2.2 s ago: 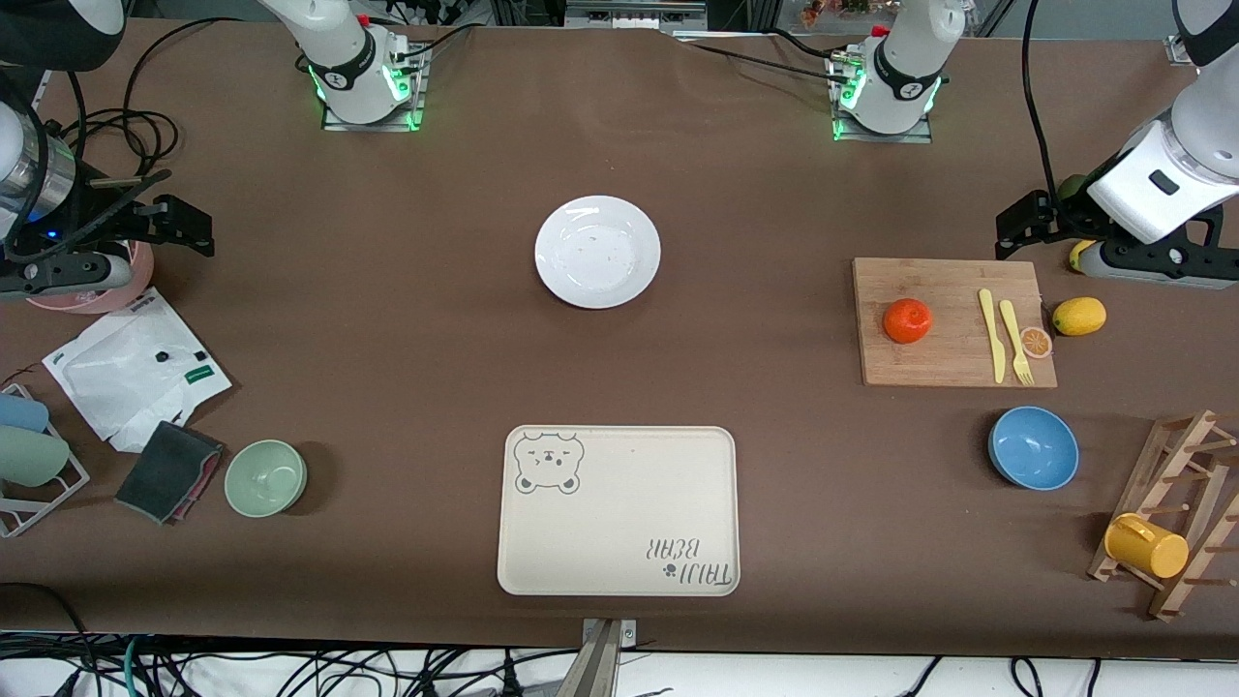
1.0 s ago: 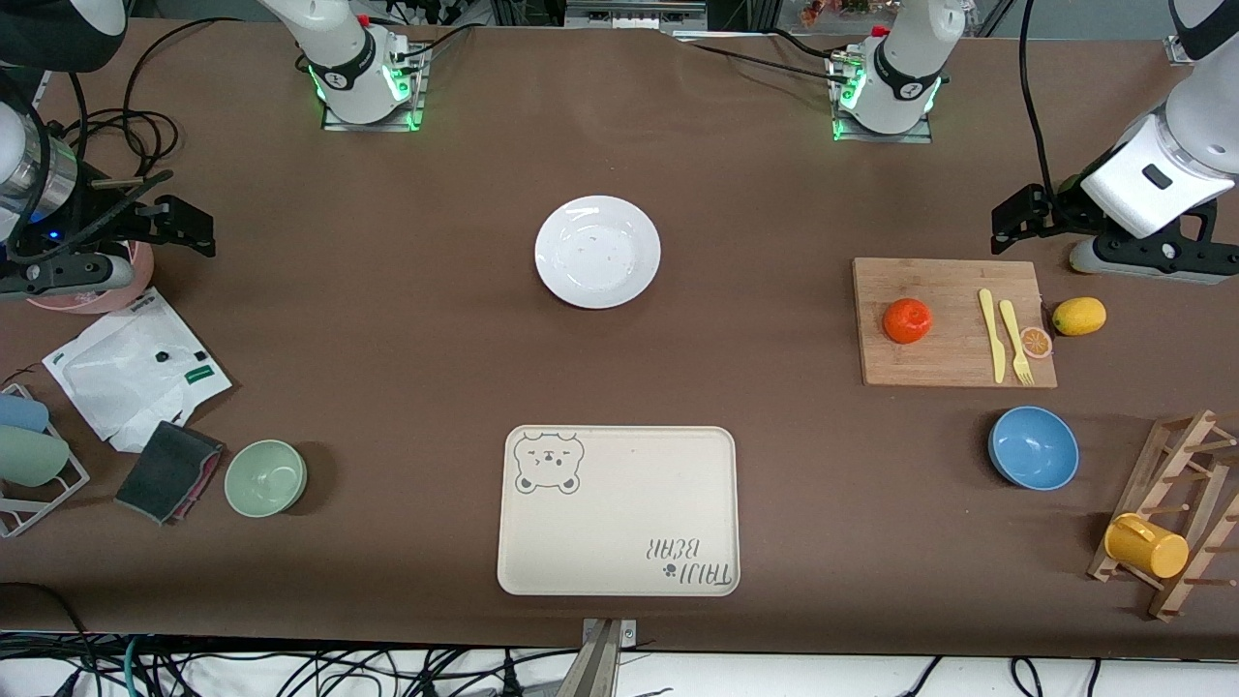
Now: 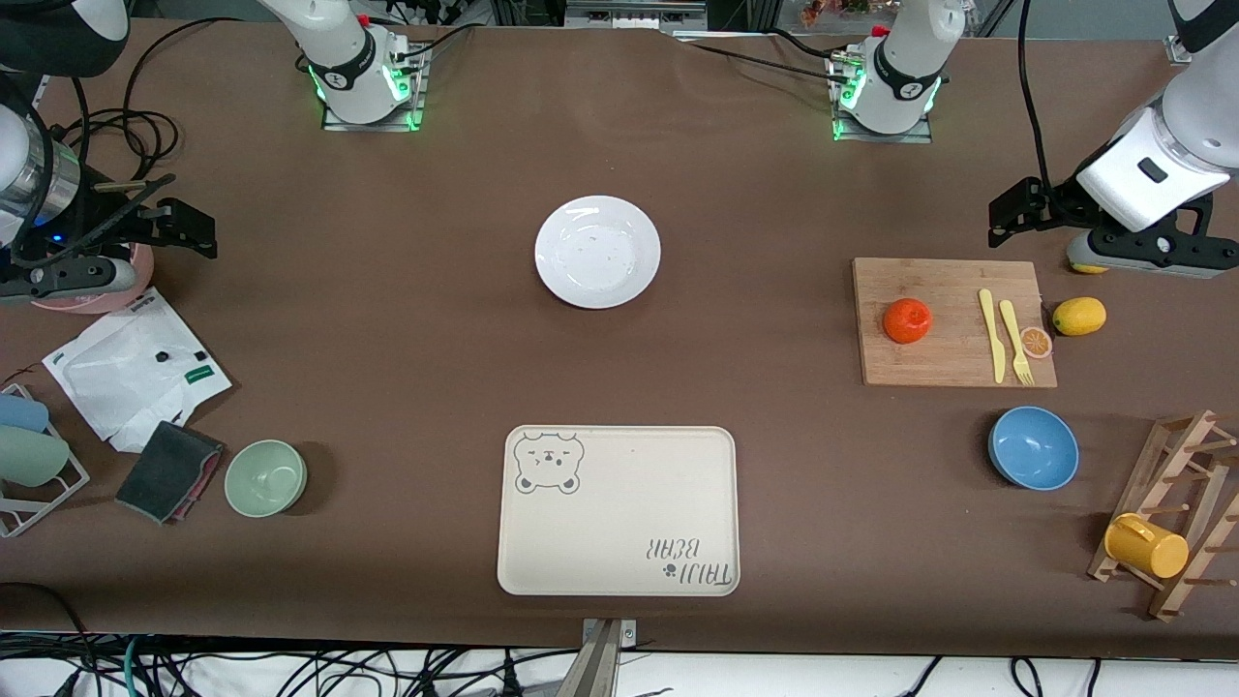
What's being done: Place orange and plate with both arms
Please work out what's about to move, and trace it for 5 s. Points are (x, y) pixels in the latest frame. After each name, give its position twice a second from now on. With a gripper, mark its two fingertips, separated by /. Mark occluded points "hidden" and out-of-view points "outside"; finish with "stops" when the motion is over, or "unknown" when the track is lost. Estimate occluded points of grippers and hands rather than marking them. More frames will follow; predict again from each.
robot's left gripper: (993, 240)/(1069, 250) (993, 240)/(1069, 250) (987, 246)/(1060, 254) (935, 308)/(996, 315) (888, 329)/(940, 335) (881, 328)/(931, 335) (880, 319)/(924, 325) (885, 315)/(926, 321) (837, 309)/(881, 314) (707, 261)/(751, 259) (611, 242)/(651, 234)

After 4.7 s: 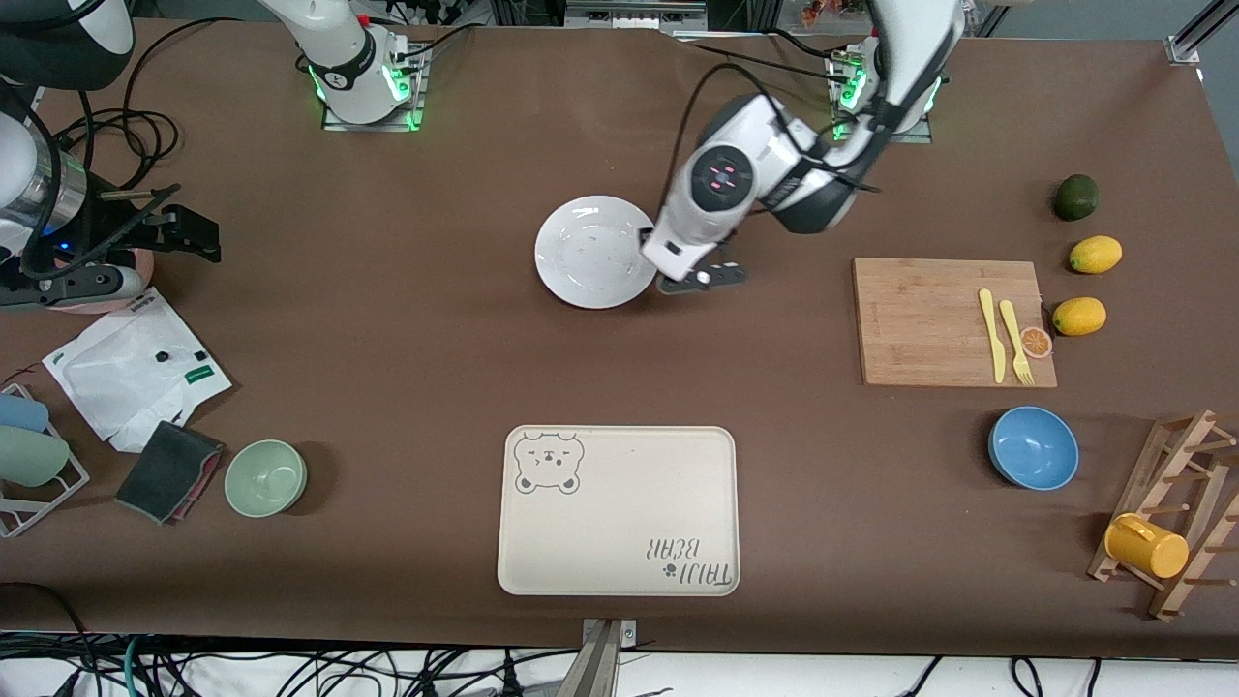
robot's left gripper: (656, 246)/(699, 240) (598, 246)/(637, 237) (580, 249)/(625, 237) (609, 280)/(656, 264) (691, 318)/(747, 310) (829, 341)/(889, 348) (934, 244)/(1012, 251) (986, 265)/(1060, 273) (1000, 235)/(1075, 243) stops
robot's right gripper: (137, 263)/(214, 255) (139, 264)/(216, 256) (139, 264)/(216, 256) (151, 265)/(226, 256) (230, 267)/(295, 253) (330, 275)/(377, 255) (407, 280)/(440, 260) (464, 269)/(489, 249) (502, 263)/(525, 243) (519, 265)/(542, 247) (525, 265)/(547, 249)

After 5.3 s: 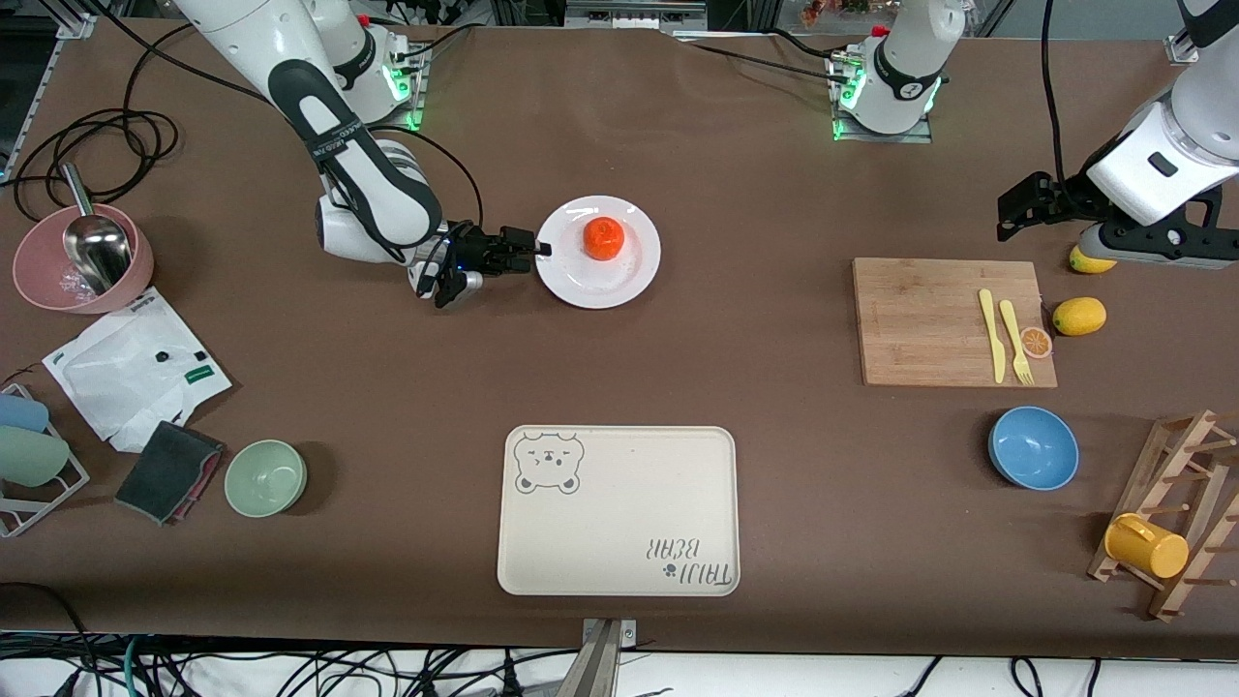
orange: (602, 238) (602, 238) (602, 238) (602, 238) (602, 238) (605, 241) (619, 282) (618, 347) (617, 412) (617, 462) (619, 461)
white plate: (596, 252) (596, 252) (596, 252) (596, 252) (596, 252) (601, 255) (610, 295) (607, 361) (604, 426) (603, 477) (608, 474)
robot's right gripper: (530, 265)/(550, 249) (537, 263)/(554, 251) (543, 263)/(555, 253) (545, 263)/(555, 255) (548, 260)/(552, 257) (550, 259)/(551, 258) (558, 294)/(559, 294) (567, 377)/(568, 377) (551, 449)/(552, 449) (551, 466)/(552, 466) (547, 470)/(556, 468)

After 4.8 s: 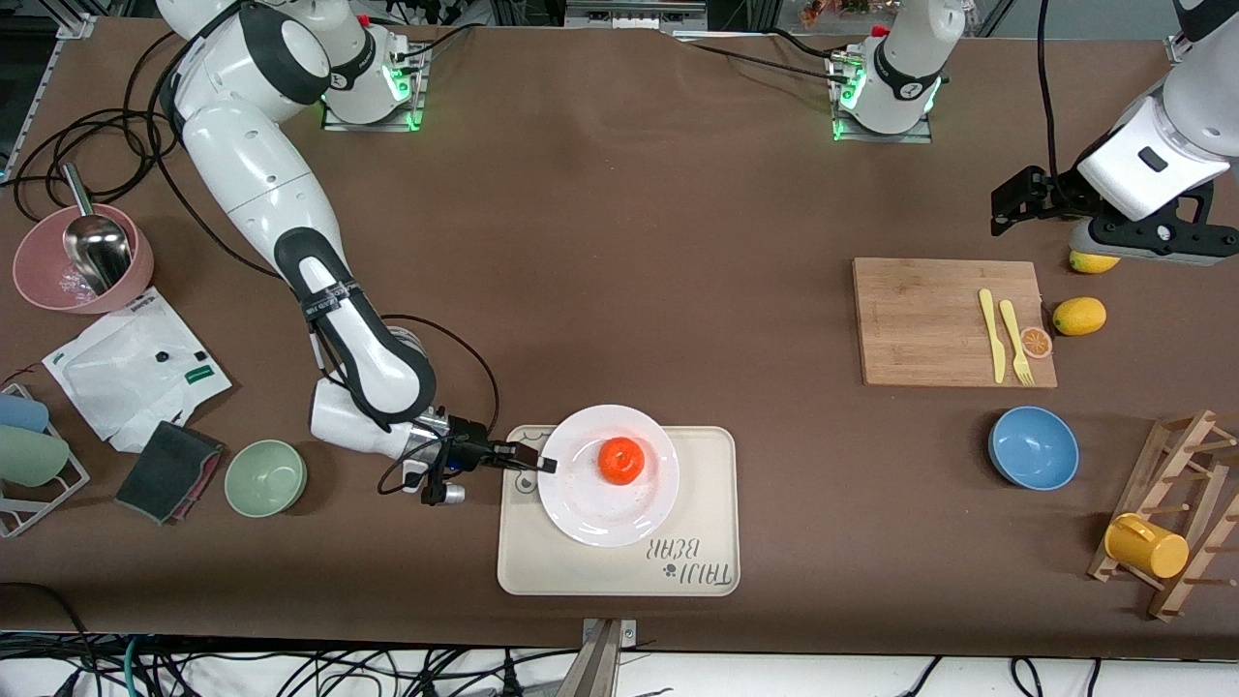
robot's right gripper: (552, 467)/(556, 466) (530, 477)/(547, 472) (462, 426)/(486, 413) (332, 354)/(378, 331) (232, 306)/(296, 288) (192, 305)/(263, 289) (178, 301)/(250, 288) (165, 259)/(240, 251) (140, 240)/(217, 234) stops

